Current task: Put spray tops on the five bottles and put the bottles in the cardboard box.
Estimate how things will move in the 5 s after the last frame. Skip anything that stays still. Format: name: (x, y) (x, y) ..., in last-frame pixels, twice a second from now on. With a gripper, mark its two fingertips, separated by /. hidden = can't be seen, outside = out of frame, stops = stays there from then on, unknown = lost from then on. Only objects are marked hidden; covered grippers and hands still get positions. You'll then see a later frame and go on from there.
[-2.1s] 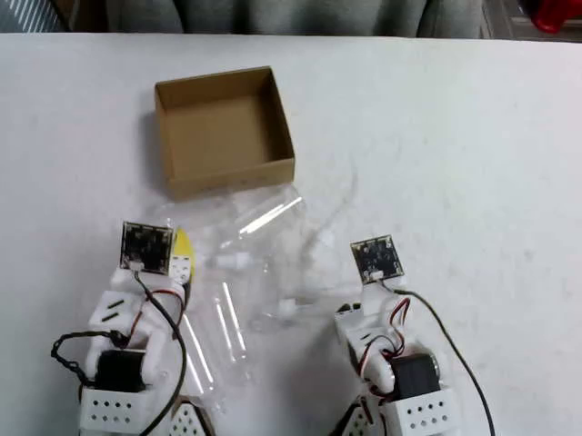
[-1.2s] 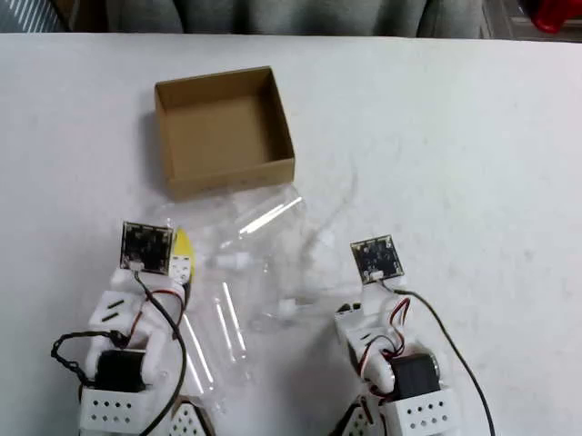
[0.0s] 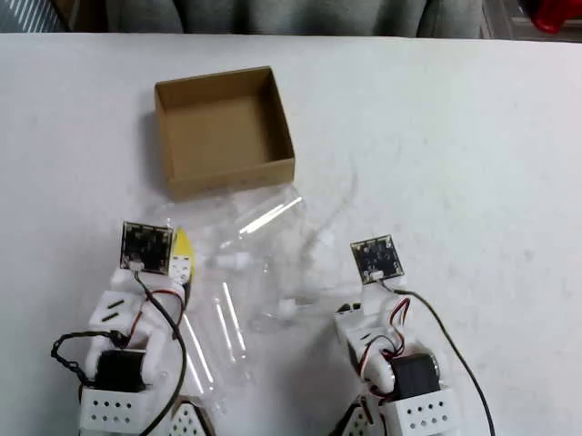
left gripper: (170, 230)/(179, 228) (167, 223)/(179, 223) (172, 233)/(181, 232) (161, 226)/(173, 227) (155, 217)/(172, 217) (182, 200)/(209, 194) (230, 203)/(263, 197) (191, 217)/(221, 212) (148, 224)/(178, 216) (105, 215)/(144, 195) (103, 211)/(149, 176)

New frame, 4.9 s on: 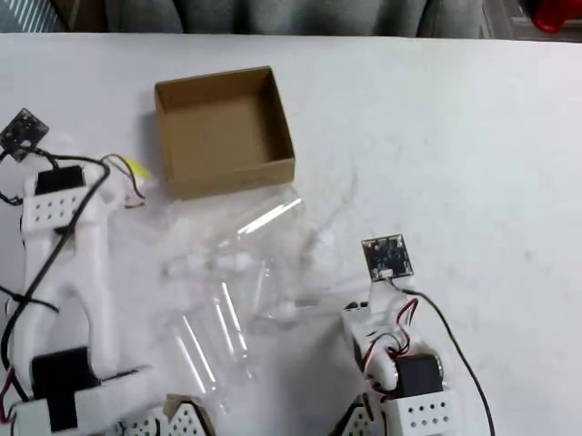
clear plastic bottle: (193, 223) (193, 223) (177, 223) (140, 220) (133, 218) (117, 212) (102, 209) (96, 209) stops
left gripper: (102, 209)/(151, 175) (109, 218)/(141, 178) (117, 221)/(141, 186) (117, 226)/(139, 193) (112, 221)/(133, 191) (96, 218)/(116, 186) (82, 216)/(100, 182) (77, 215)/(94, 180) stops
right gripper: (356, 302)/(364, 302) (356, 302)/(365, 302) (359, 302)/(367, 302) (364, 301)/(372, 301) (381, 298)/(390, 298) (365, 291)/(373, 289) (323, 288)/(330, 282) (267, 288)/(272, 275) (214, 287)/(216, 264) (174, 282)/(174, 250) (181, 274)/(179, 246)

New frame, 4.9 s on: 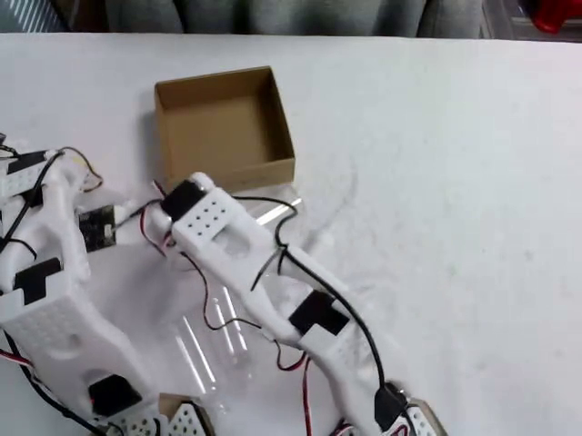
right gripper: (180, 273)/(177, 244) (185, 274)/(184, 253) (188, 273)/(188, 257) (213, 217)/(219, 204) (279, 180)/(291, 170) (406, 187)/(420, 180) (522, 257)/(535, 252) (517, 268)/(530, 263) (513, 277)/(526, 271) (508, 282)/(521, 275) (504, 285)/(518, 277)

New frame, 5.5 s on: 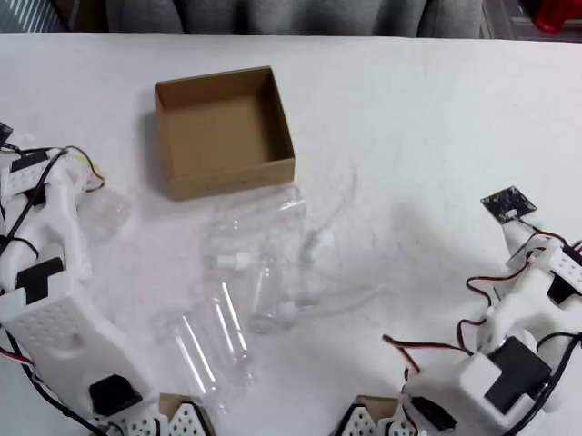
right gripper: (499, 286)/(515, 276) (503, 287)/(524, 276) (506, 290)/(527, 279) (507, 289)/(527, 279) (507, 289)/(526, 279) (505, 288)/(522, 280) (502, 288)/(517, 281) (497, 288)/(512, 281) (504, 277)/(518, 271) (457, 198)/(473, 195) (384, 138)/(405, 137)

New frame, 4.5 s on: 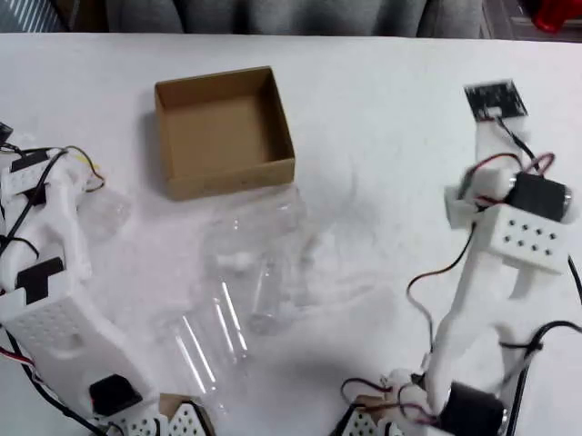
clear plastic bottle: (96, 209) (96, 209) (93, 205) (104, 179) (149, 173) (205, 200) (227, 225) (227, 230) stops
white spray top with tube: hidden (397, 131) (368, 158) (330, 164) (314, 159) (341, 126) (378, 114) (376, 132) (342, 146) (328, 153) (332, 139)
left gripper: (75, 211)/(100, 172) (75, 211)/(100, 172) (71, 205)/(98, 167) (80, 179)/(118, 147) (128, 170)/(174, 154) (182, 189)/(238, 196) (210, 208)/(260, 229) (211, 213)/(256, 234) (208, 217)/(255, 239) stops
right gripper: (457, 198)/(473, 195) (384, 138)/(405, 137) (355, 156)/(379, 155) (316, 168)/(342, 163) (300, 163)/(326, 159) (328, 125)/(357, 125) (368, 108)/(395, 116) (365, 128)/(394, 137) (333, 144)/(363, 150) (319, 152)/(349, 154) (324, 137)/(353, 141)

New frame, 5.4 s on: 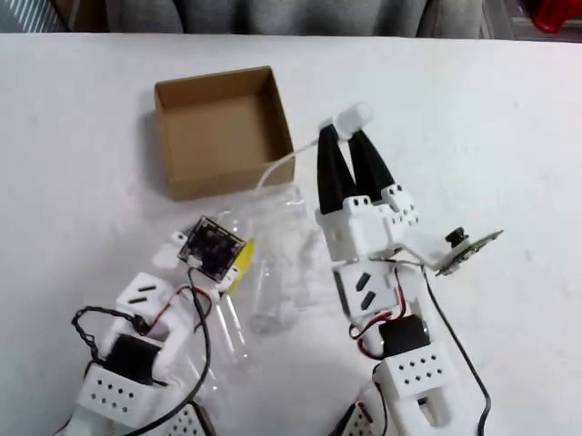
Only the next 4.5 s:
clear plastic bottle: (226, 233) (226, 233) (226, 233) (226, 233) (226, 233) (226, 233) (226, 233) (224, 233) (225, 233) (191, 212)
white spray top with tube: (336, 129) (312, 142) (288, 155) (265, 179) (257, 195) (255, 197) (254, 197) (247, 196) (251, 195) (197, 162)
left gripper: (207, 217)/(254, 239) (208, 217)/(254, 238) (208, 217)/(254, 237) (208, 217)/(255, 237) (208, 218)/(254, 240) (208, 217)/(254, 238) (208, 217)/(254, 237) (206, 216)/(252, 237) (207, 217)/(253, 236) (169, 196)/(224, 196)
right gripper: (327, 125)/(356, 131) (303, 141)/(331, 144) (279, 156)/(306, 157) (254, 183)/(279, 179) (246, 194)/(279, 183) (277, 182)/(291, 180) (282, 170)/(291, 169) (277, 164)/(285, 164) (291, 160)/(299, 160) (296, 160)/(304, 160)

